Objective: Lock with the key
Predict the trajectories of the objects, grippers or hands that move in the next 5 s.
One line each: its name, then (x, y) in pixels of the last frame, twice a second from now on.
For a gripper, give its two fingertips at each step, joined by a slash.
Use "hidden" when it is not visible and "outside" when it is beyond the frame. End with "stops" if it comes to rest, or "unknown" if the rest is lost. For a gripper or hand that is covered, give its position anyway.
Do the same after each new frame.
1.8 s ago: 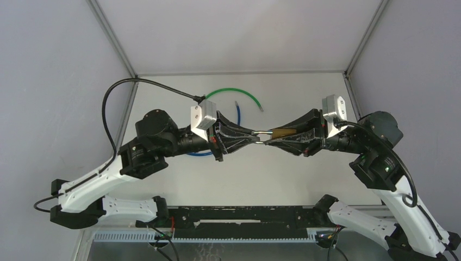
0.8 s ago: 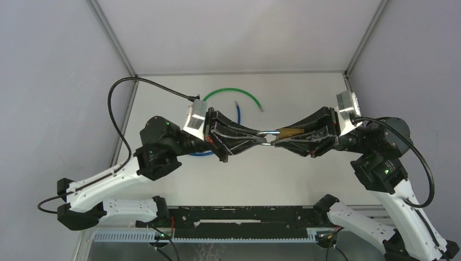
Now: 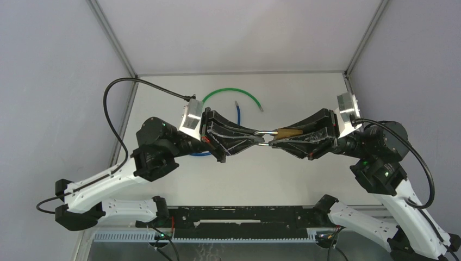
large brass padlock: (281, 136) (277, 134) (272, 136) (271, 137) (270, 138) (270, 138) (270, 137) (271, 138) (276, 137) (284, 133) (287, 124)
robot's left gripper: (269, 141)/(269, 141) (270, 133)/(271, 140) (253, 133)/(256, 154) (245, 139)/(247, 158) (252, 139)/(254, 152) (253, 141)/(254, 147) (251, 137)/(252, 147) (254, 142)/(254, 145) (260, 144)/(260, 144) (269, 139)/(269, 139) (274, 128)/(274, 128)
robot's right gripper: (267, 136)/(267, 130) (265, 135)/(266, 129) (266, 139)/(267, 134) (263, 140)/(264, 135) (263, 140)/(263, 135) (263, 140)/(263, 135) (263, 139)/(264, 134) (264, 141)/(264, 135) (266, 139)/(266, 134) (272, 134)/(272, 128) (274, 124)/(275, 117)

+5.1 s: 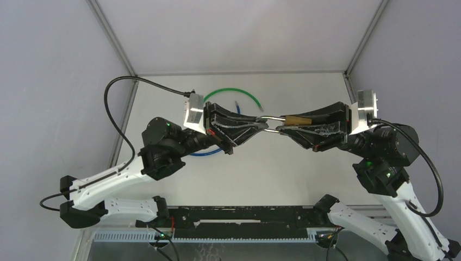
large brass padlock: (287, 123) (290, 123) (292, 124) (295, 126) (297, 131) (301, 128) (304, 135) (314, 139) (307, 139) (277, 146) (256, 155)
robot's left gripper: (273, 128)/(273, 128) (276, 143)/(276, 143) (275, 154)/(275, 154) (284, 133)/(284, 133) (286, 140)/(286, 140) (294, 131)/(294, 131) (292, 146)/(292, 146) (304, 149)/(304, 149) (303, 151)/(303, 151) (264, 143)/(264, 143) (238, 158)/(238, 158)
robot's right gripper: (273, 122)/(274, 116) (272, 138)/(271, 131) (270, 146)/(269, 139) (275, 125)/(276, 118) (280, 131)/(281, 124) (284, 124)/(285, 116) (284, 136)/(285, 128) (292, 138)/(292, 130) (296, 142)/(297, 134) (262, 146)/(263, 134) (264, 171)/(265, 143)

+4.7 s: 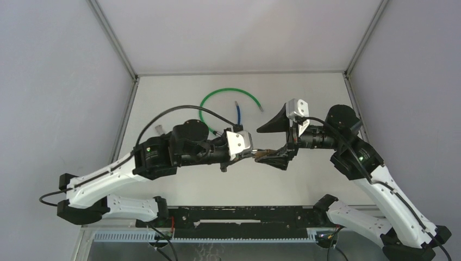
large brass padlock: (262, 154) (251, 156) (241, 157) (235, 145) (226, 134) (227, 147) (228, 161) (232, 171) (245, 160) (249, 175) (248, 173)
robot's left gripper: (254, 152)/(254, 152) (231, 156)/(231, 156) (232, 157)/(232, 157) (233, 156)/(233, 156) (212, 129)/(212, 129) (210, 140)/(210, 140) (219, 159)/(219, 159) (223, 170)/(223, 170) (197, 131)/(215, 145) (180, 142)/(198, 143) (185, 139)/(202, 145)
robot's right gripper: (256, 158)/(257, 131) (260, 174)/(262, 154) (251, 164)/(252, 153) (250, 161)/(250, 161) (255, 158)/(255, 158) (259, 167)/(259, 167) (248, 170)/(253, 149) (232, 175)/(232, 170) (249, 167)/(249, 167) (247, 177)/(254, 177) (276, 104)/(293, 91)

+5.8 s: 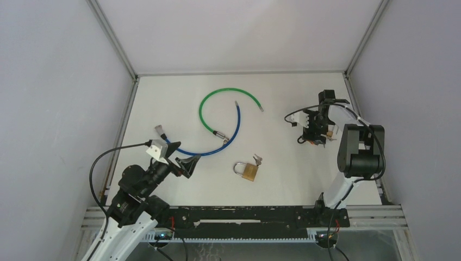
orange padlock: (310, 139) (303, 139) (288, 138) (278, 139) (272, 137) (253, 137) (235, 144) (234, 146) (235, 145) (235, 139) (236, 137)
black-headed keys: (321, 139) (318, 140) (305, 138) (293, 137) (286, 137) (265, 143) (244, 152) (245, 152) (248, 150) (250, 143) (252, 140)
robot's left gripper: (182, 142)/(200, 154) (184, 142)/(202, 154) (184, 141)/(202, 154) (185, 142)/(202, 155) (188, 143)/(204, 159) (205, 147)/(211, 164) (222, 138)/(226, 158) (228, 144)/(228, 148) (230, 145)/(230, 145) (227, 137)/(227, 137) (227, 134)/(227, 134)
robot's right gripper: (315, 142)/(315, 125) (314, 145)/(312, 135) (288, 143)/(289, 135) (281, 145)/(283, 135) (277, 144)/(278, 139) (256, 139)/(258, 130) (234, 151)/(236, 139) (234, 151)/(236, 139) (236, 152)/(238, 140) (249, 146)/(259, 121) (250, 154)/(249, 131)

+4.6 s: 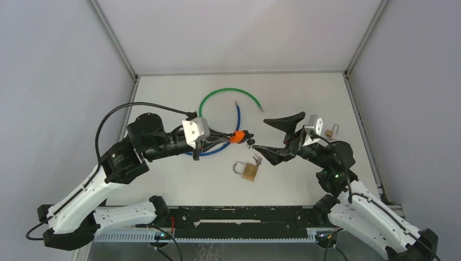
orange padlock: (235, 137) (236, 137) (237, 137) (235, 139) (240, 138) (240, 140) (241, 141) (243, 138) (243, 129) (244, 120) (243, 116)
black-headed keys: (250, 141) (252, 139) (254, 138) (255, 140) (261, 141) (259, 142) (259, 142) (261, 139) (263, 130) (264, 121) (265, 116)
robot's left gripper: (228, 137)/(228, 137) (227, 135)/(227, 135) (229, 138)/(229, 138) (228, 139)/(228, 139) (220, 135)/(224, 151) (230, 141)/(231, 146) (233, 145)/(233, 145) (239, 142)/(239, 142) (245, 128)/(245, 128) (246, 117)/(246, 117) (244, 122)/(244, 122)
robot's right gripper: (253, 145)/(262, 121) (247, 154)/(245, 131) (242, 143)/(240, 126) (239, 140)/(238, 135) (247, 138)/(247, 132) (243, 143)/(243, 137) (243, 144)/(243, 139) (244, 141)/(244, 134) (246, 126)/(247, 120) (245, 116)/(246, 110) (242, 118)/(242, 111)

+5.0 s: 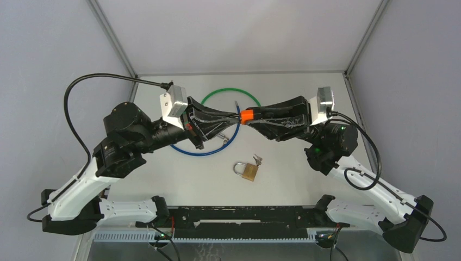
orange padlock: (243, 116) (240, 115) (239, 111) (246, 104) (259, 99) (259, 110) (250, 131) (242, 145) (241, 149) (241, 151) (233, 148)
black-headed keys: (265, 116) (262, 116) (261, 112) (269, 105) (283, 102) (282, 111) (267, 134) (254, 149) (254, 154) (256, 154) (267, 156)
robot's left gripper: (244, 121)/(244, 121) (242, 122)/(242, 122) (243, 120)/(243, 120) (251, 110)/(251, 110) (265, 108)/(265, 108) (263, 116)/(263, 116) (244, 132)/(244, 132) (237, 145)/(237, 145) (235, 149)/(235, 149) (237, 150)/(237, 150) (229, 138)/(229, 138)
robot's right gripper: (242, 118)/(242, 110) (238, 119)/(238, 110) (235, 113)/(235, 105) (241, 105)/(242, 96) (252, 100)/(254, 91) (255, 111)/(256, 102) (239, 142)/(239, 120) (263, 168)/(262, 141) (255, 154)/(256, 139) (252, 154)/(251, 148) (258, 142)/(258, 142)

